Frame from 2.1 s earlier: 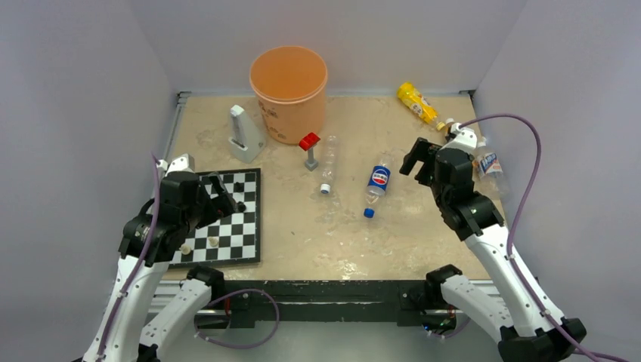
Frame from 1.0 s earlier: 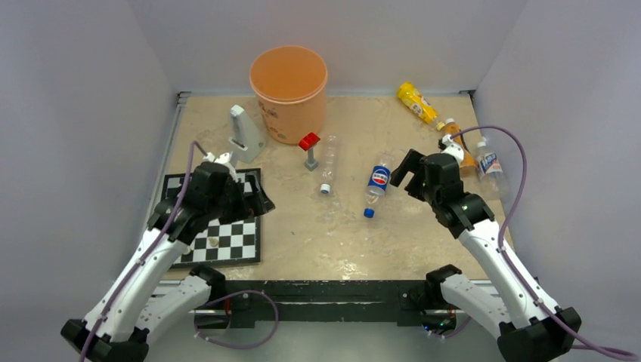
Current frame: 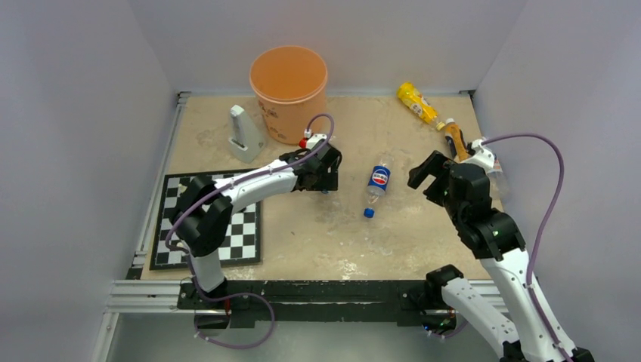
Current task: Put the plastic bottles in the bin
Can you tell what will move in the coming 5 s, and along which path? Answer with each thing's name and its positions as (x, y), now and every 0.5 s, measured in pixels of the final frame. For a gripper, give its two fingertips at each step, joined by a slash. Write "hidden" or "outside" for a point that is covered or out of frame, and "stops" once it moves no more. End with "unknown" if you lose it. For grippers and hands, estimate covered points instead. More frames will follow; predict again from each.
clear unlabeled bottle: (329, 165) (333, 160) (351, 139) (320, 71) (300, 45) hidden hidden hidden hidden hidden hidden
Pepsi bottle with blue label: (379, 183) (379, 183) (379, 183) (379, 183) (379, 183) (379, 183) (381, 182) (384, 180) (386, 132) (364, 32) (307, 42)
robot's left gripper: (307, 185)/(331, 185) (320, 187)/(331, 188) (328, 180)/(337, 181) (309, 103)/(319, 104) (292, 81)/(301, 82) (276, 90)/(306, 92) (293, 189)/(320, 197) (256, 202)/(287, 206) (241, 216)/(273, 215) (241, 229)/(272, 228) (239, 232)/(270, 229)
robot's right gripper: (411, 170)/(439, 185) (409, 171)/(437, 184) (408, 172)/(437, 185) (405, 171)/(434, 183) (403, 171)/(431, 184) (393, 179)/(420, 191) (369, 205)/(392, 216) (359, 202)/(374, 212) (372, 177)/(379, 181) (341, 56)/(350, 58) (286, 65)/(307, 64)

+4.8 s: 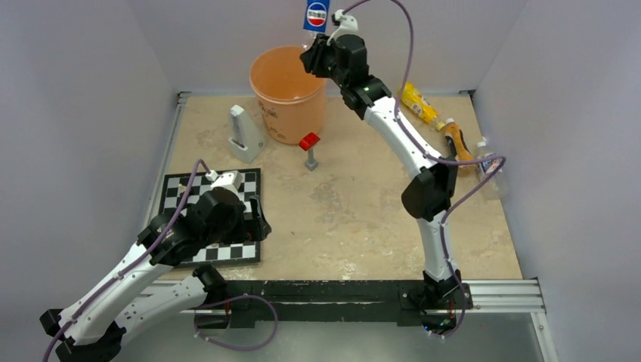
Pepsi bottle with blue label: (317, 15) (287, 98) stops
orange bottle with dark label: (459, 146) (459, 146) (459, 146) (459, 146) (459, 146) (456, 146) (437, 137) (350, 142) (304, 174) (304, 172) (300, 148)
robot's left gripper: (239, 231)/(270, 229) (239, 232)/(270, 230) (239, 229)/(270, 228) (239, 228)/(270, 226) (239, 223)/(271, 223) (243, 215)/(275, 217) (239, 204)/(272, 205) (252, 152)/(283, 150) (267, 145)/(295, 140) (283, 140)/(298, 134) (278, 132)/(288, 129)
robot's right gripper: (303, 57)/(312, 57) (297, 55)/(326, 53) (439, 104)/(469, 116) (440, 155)/(467, 161) (445, 154)/(471, 150) (452, 151)/(464, 149) (442, 136)/(456, 137) (339, 160)/(352, 154) (308, 187)/(319, 178) (308, 186)/(320, 177) (310, 183)/(337, 169)

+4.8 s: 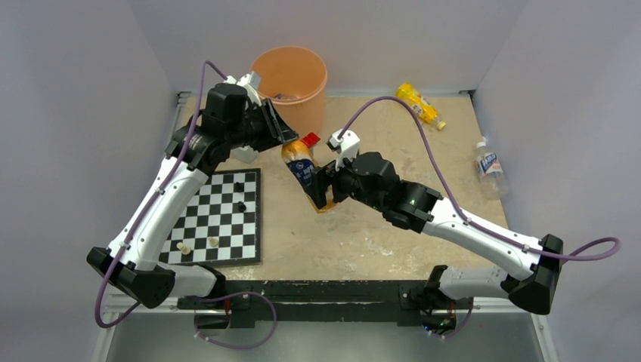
orange bottle with dark label: (304, 171) (290, 99) (283, 52) (286, 73) (286, 91) stops
yellow bottle: (420, 106) (420, 106) (420, 106) (420, 106) (420, 106) (420, 106) (420, 106) (418, 104) (414, 106) (396, 109) (369, 120)
robot's left gripper: (287, 138)/(296, 135) (257, 70)/(269, 67) (256, 14)/(268, 11) (251, 55)/(282, 48) (242, 128)/(274, 128) (242, 184)/(271, 185) (244, 185)/(272, 184) (245, 182)/(274, 182) (241, 176)/(271, 175) (234, 172)/(265, 167) (274, 145)/(297, 134)
robot's right gripper: (305, 187)/(330, 171) (338, 164)/(367, 154) (361, 167)/(393, 166) (388, 171)/(422, 177) (414, 141)/(447, 146) (421, 114)/(450, 113) (416, 115)/(440, 107) (421, 120)/(443, 111) (418, 123)/(428, 118) (414, 131)/(426, 127) (368, 159)/(380, 152)

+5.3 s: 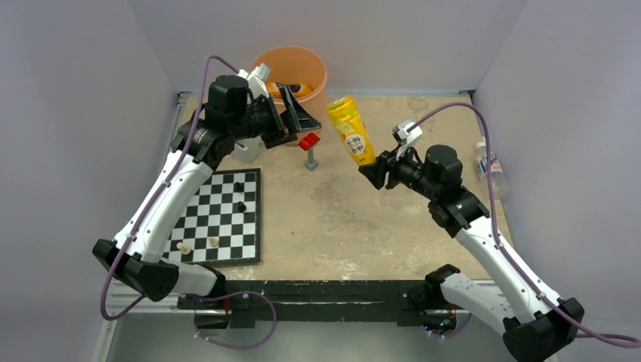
yellow bottle: (353, 135) (338, 146) (324, 135) (296, 79) (285, 68) (297, 84) (302, 82) stops
clear water bottle with blue and white label: (490, 168) (490, 168) (490, 168) (490, 168) (490, 168) hidden hidden hidden hidden hidden (457, 151)
robot's left gripper: (297, 136)/(319, 124) (315, 125)/(337, 115) (315, 124)/(333, 118) (265, 36)/(291, 33) (263, 40)/(289, 38) (252, 48)/(288, 48) (272, 128)/(303, 133) (266, 130)/(296, 135) (266, 131)/(296, 136) (256, 134)/(288, 139) (269, 131)/(300, 134)
robot's right gripper: (361, 167)/(371, 160) (347, 175)/(356, 167) (341, 175)/(361, 160) (370, 143)/(400, 130) (382, 139)/(416, 132) (433, 132)/(468, 133) (462, 149)/(492, 152) (475, 158)/(503, 158) (475, 160)/(503, 162) (476, 152)/(495, 156) (452, 124)/(473, 128)

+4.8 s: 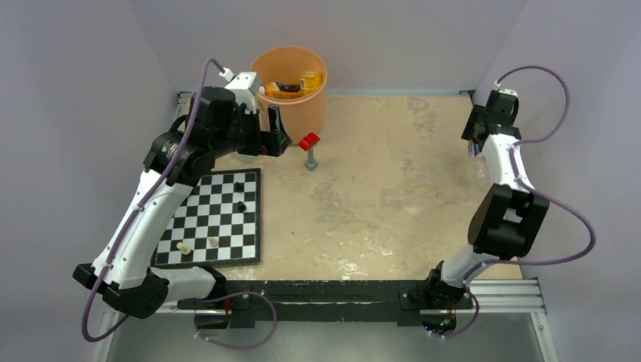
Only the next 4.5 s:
clear water bottle with blue and white label: (481, 152) (407, 148) (365, 159) (358, 162) (357, 162) (345, 146) (298, 63) (280, 42) (280, 79) (286, 80)
robot's left gripper: (259, 137)/(290, 140) (293, 109)/(321, 108) (329, 120)/(355, 119) (331, 133)/(352, 132) (344, 135)/(349, 135) (333, 129)/(341, 129) (271, 43)/(281, 42) (258, 32)/(268, 31) (248, 60)/(280, 58) (238, 129)/(270, 128)
robot's right gripper: (471, 136)/(491, 141) (393, 132)/(413, 129) (352, 152)/(370, 144) (347, 154)/(365, 146) (346, 155)/(364, 147) (348, 151)/(374, 138) (394, 133)/(429, 125) (387, 133)/(423, 127) (383, 134)/(418, 127) (389, 142)/(424, 142)

